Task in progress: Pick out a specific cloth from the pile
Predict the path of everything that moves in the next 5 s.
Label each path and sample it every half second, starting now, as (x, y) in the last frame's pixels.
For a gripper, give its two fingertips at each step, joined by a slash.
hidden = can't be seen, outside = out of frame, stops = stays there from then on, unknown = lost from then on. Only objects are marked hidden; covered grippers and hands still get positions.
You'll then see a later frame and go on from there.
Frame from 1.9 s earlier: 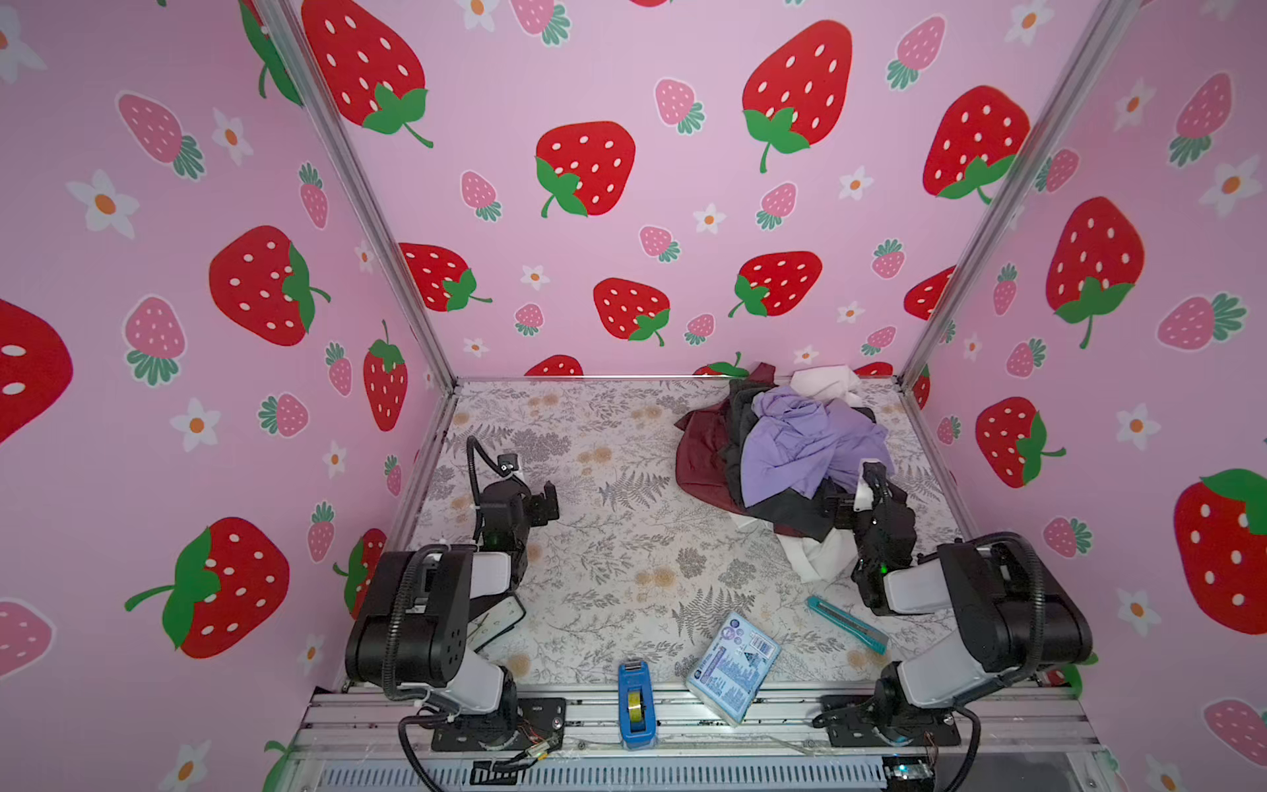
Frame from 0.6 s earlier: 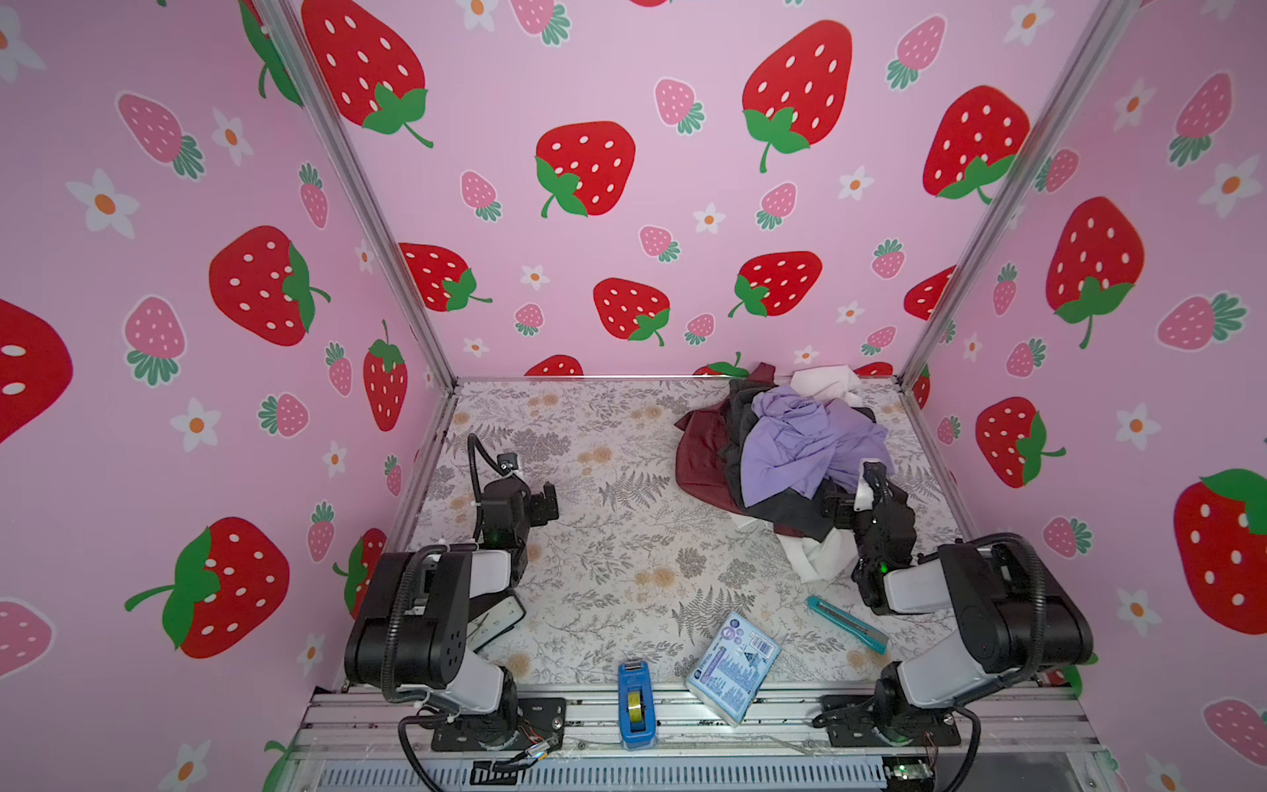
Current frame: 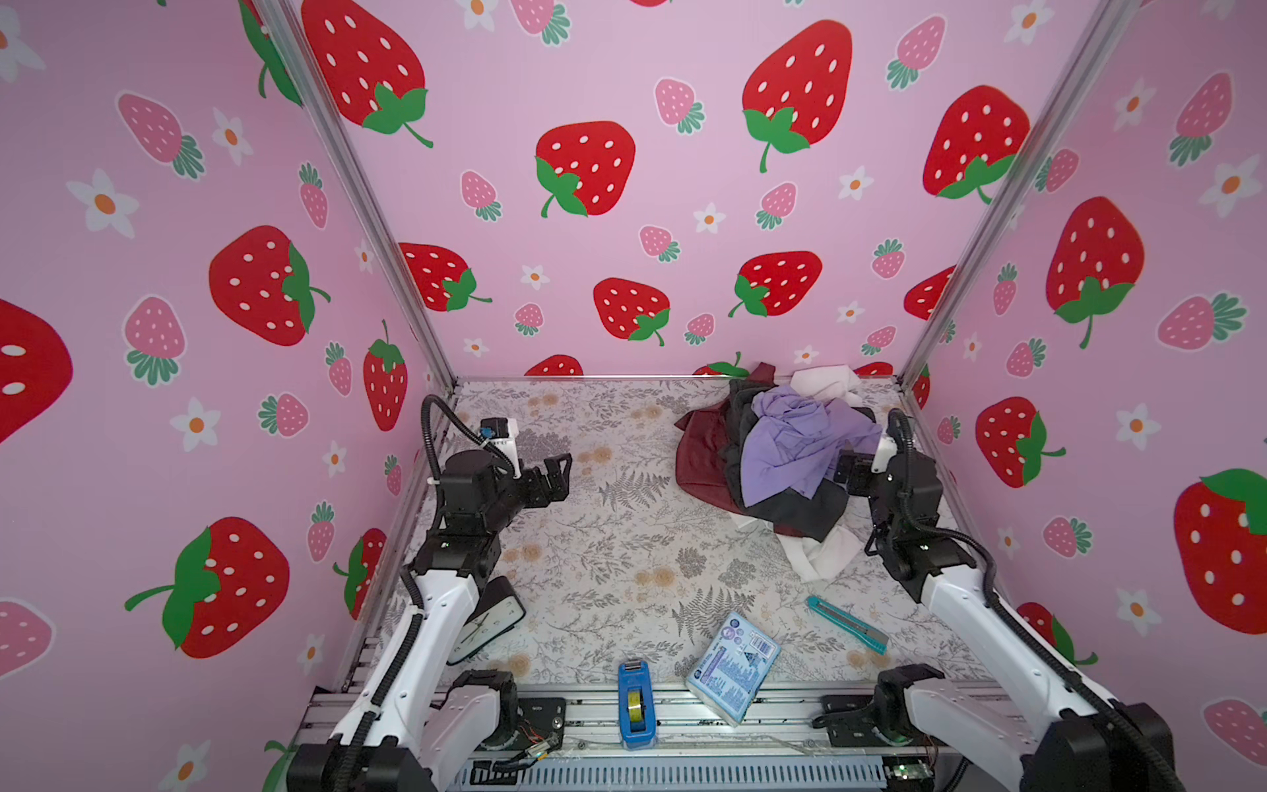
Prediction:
maroon cloth: (725, 453) (725, 453) (725, 453) (725, 453) (725, 453) (728, 453) (739, 440) (742, 429) (748, 412) (742, 386) (727, 379)
lavender cloth: (810, 442) (810, 442) (810, 442) (810, 442) (810, 442) (811, 442) (820, 447) (823, 449) (824, 457) (826, 477) (836, 488)
left gripper: (538, 455)/(570, 455) (618, 502)/(624, 512) (621, 508)/(628, 516) (626, 513)/(632, 521) stops
right gripper: (837, 457)/(885, 453) (740, 456)/(768, 444) (666, 467)/(681, 449) (659, 473)/(674, 456) (676, 472)/(688, 457) (689, 471)/(696, 462) (712, 428)/(717, 422) (715, 406)/(721, 400) (719, 370)/(725, 364) (732, 317)/(738, 311) (719, 308)/(725, 300)

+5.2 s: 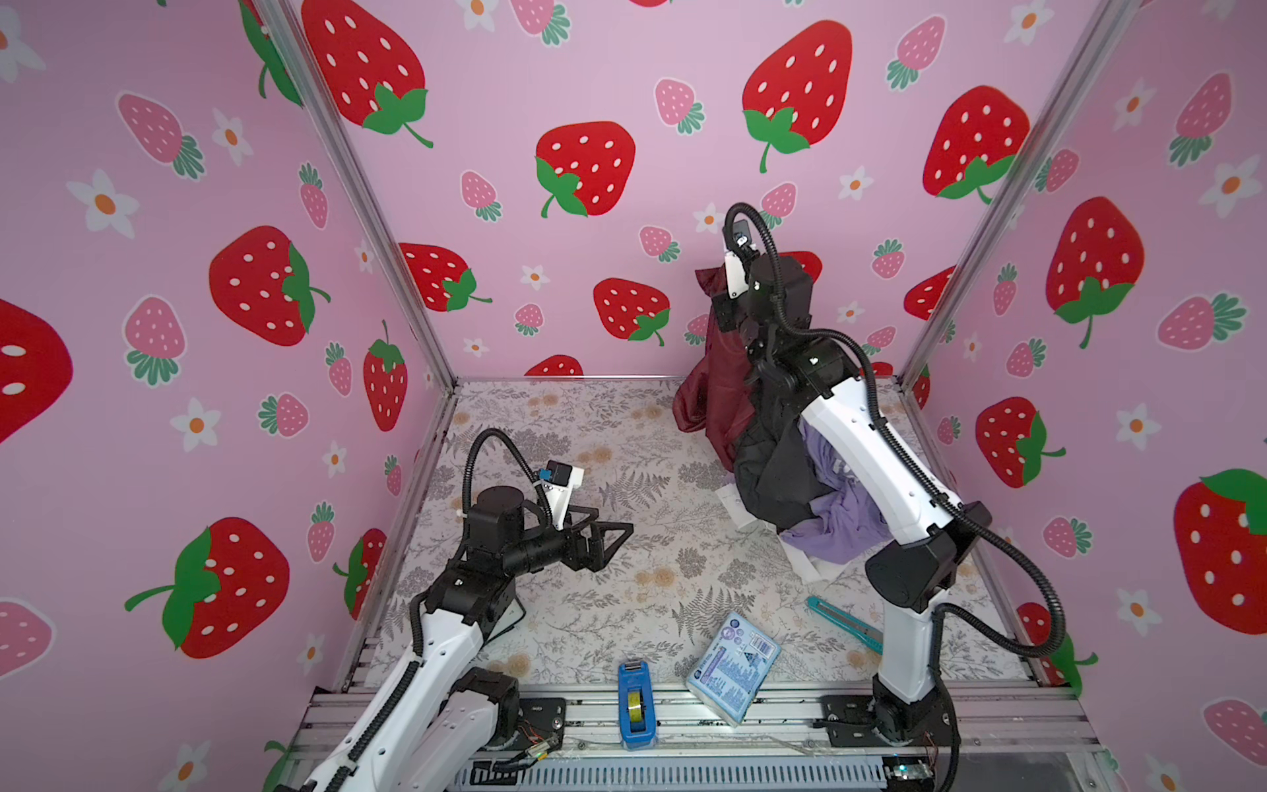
maroon cloth: (723, 376) (696, 361) (681, 352) (657, 367) (622, 436) (612, 501) (619, 511) stops
dark gray cloth: (778, 449) (777, 449) (782, 449) (779, 461) (768, 473) stops
lavender cloth: (839, 491) (842, 491) (843, 493) (842, 493) (837, 467) stops
left gripper: (628, 521)/(633, 529) (628, 521)/(633, 529) (628, 523)/(633, 531) (628, 526)/(633, 534) (622, 531)/(630, 541) (590, 513)/(628, 543) stops
right gripper: (715, 305)/(721, 297) (705, 278)/(712, 270) (699, 212)/(707, 206) (657, 225)/(665, 218) (578, 345)/(582, 337) (592, 442)/(598, 434) (619, 489)/(629, 480) (621, 498)/(638, 486) (648, 470)/(664, 456) (673, 474)/(687, 460) (677, 481)/(689, 463)

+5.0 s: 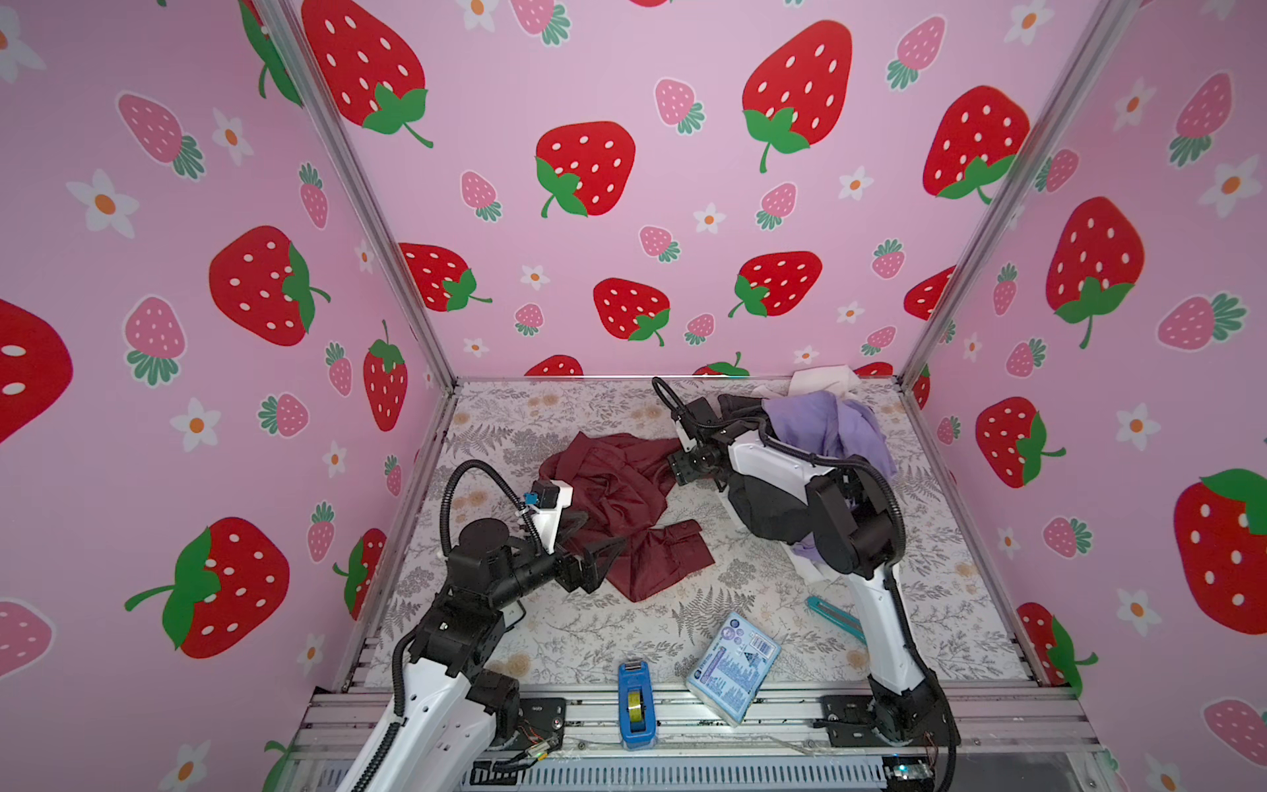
maroon cloth: (622, 507) (622, 507) (622, 507) (622, 506) (624, 501) (631, 489) (639, 478) (632, 486) (628, 507) (629, 503) (602, 486)
lavender cloth: (831, 463) (831, 463) (831, 463) (831, 465) (826, 477) (825, 488) (824, 491) (820, 480) (814, 472) stops
right gripper: (677, 481)/(689, 463) (678, 473)/(685, 462) (681, 469)/(687, 463) (681, 463)/(687, 457) (670, 433)/(676, 425) (674, 395)/(680, 387) (653, 344)/(659, 336) (603, 379)/(609, 371) (624, 476)/(630, 469) (653, 516)/(661, 508) (624, 498)/(632, 490)

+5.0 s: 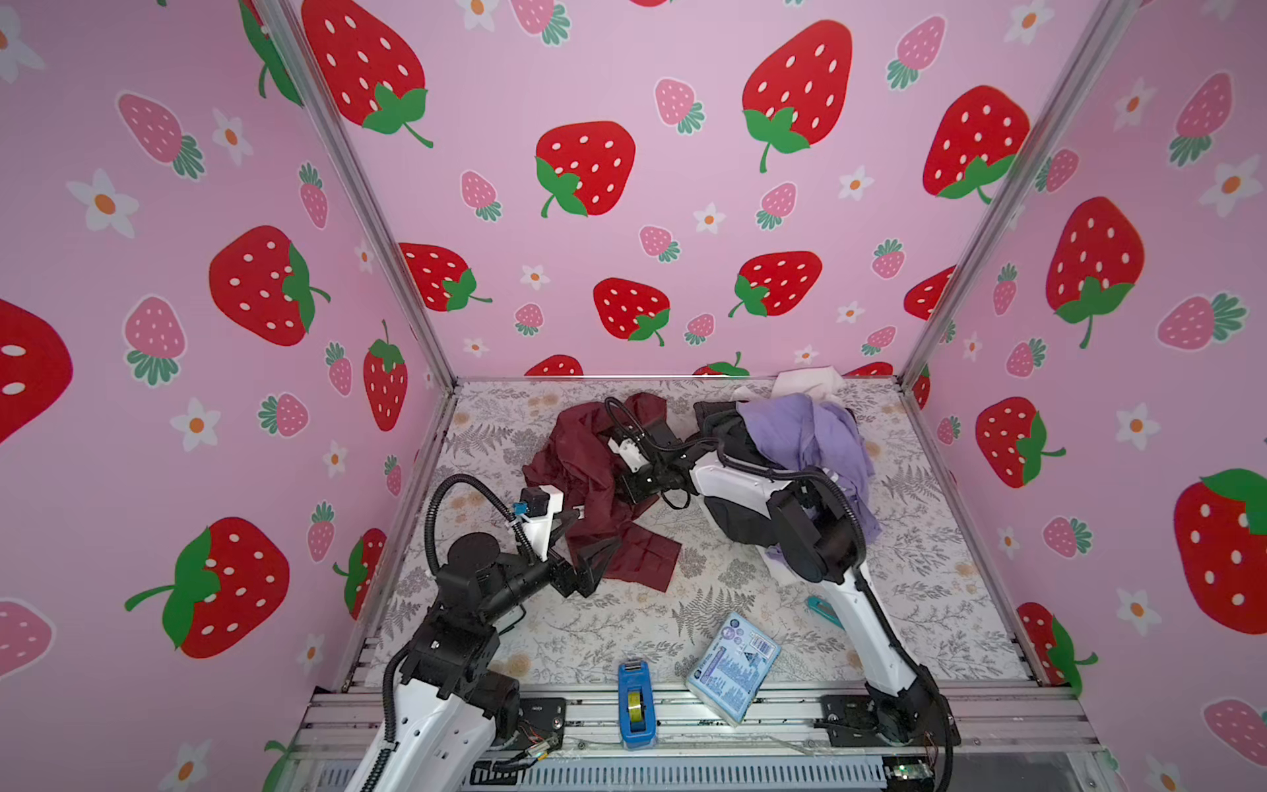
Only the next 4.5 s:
maroon cloth: (600, 485) (572, 481) (544, 478) stops
left gripper: (580, 511)/(622, 539) (580, 510)/(621, 539) (580, 509)/(620, 539) (580, 509)/(620, 539) (571, 507)/(612, 531) (517, 501)/(569, 507) (489, 505)/(546, 504) (491, 506)/(547, 504) (491, 493)/(545, 491) (494, 485)/(547, 484)
right gripper: (622, 497)/(630, 489) (596, 501)/(604, 492) (571, 504)/(579, 494) (560, 491)/(569, 476) (636, 466)/(652, 479) (752, 462)/(779, 472) (809, 486)/(853, 482) (824, 497)/(874, 492) stops

